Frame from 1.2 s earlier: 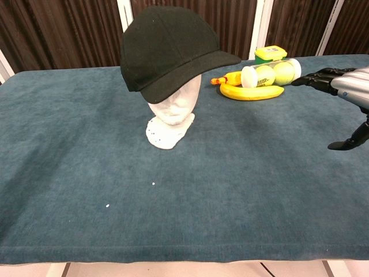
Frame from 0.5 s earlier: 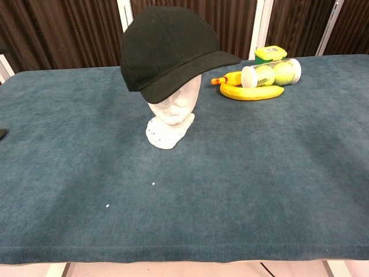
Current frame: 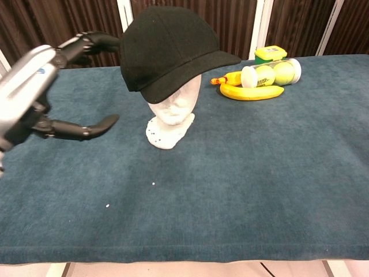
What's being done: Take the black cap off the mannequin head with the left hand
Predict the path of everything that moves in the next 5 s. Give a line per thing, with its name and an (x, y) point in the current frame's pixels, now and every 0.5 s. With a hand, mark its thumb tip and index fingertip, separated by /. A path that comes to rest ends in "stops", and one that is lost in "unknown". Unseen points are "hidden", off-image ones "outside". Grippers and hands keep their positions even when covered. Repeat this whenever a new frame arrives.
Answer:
black cap: (172, 52) (172, 52) (172, 52) (171, 51) (170, 48) (170, 41) (164, 23) (129, 10) (75, 3) (36, 70) (29, 123)
white mannequin head: (170, 78) (170, 78) (170, 78) (170, 78) (170, 78) (170, 78) (170, 78) (167, 78) (162, 77) stops
left robot hand: (119, 117)/(122, 44) (159, 103)/(165, 41) (190, 93)/(195, 31) (186, 87)/(192, 43) (178, 78)/(183, 57) (177, 64)/(177, 55) (158, 22)/(158, 18) outside outside (18, 55)/(24, 42) (16, 139)/(34, 109)

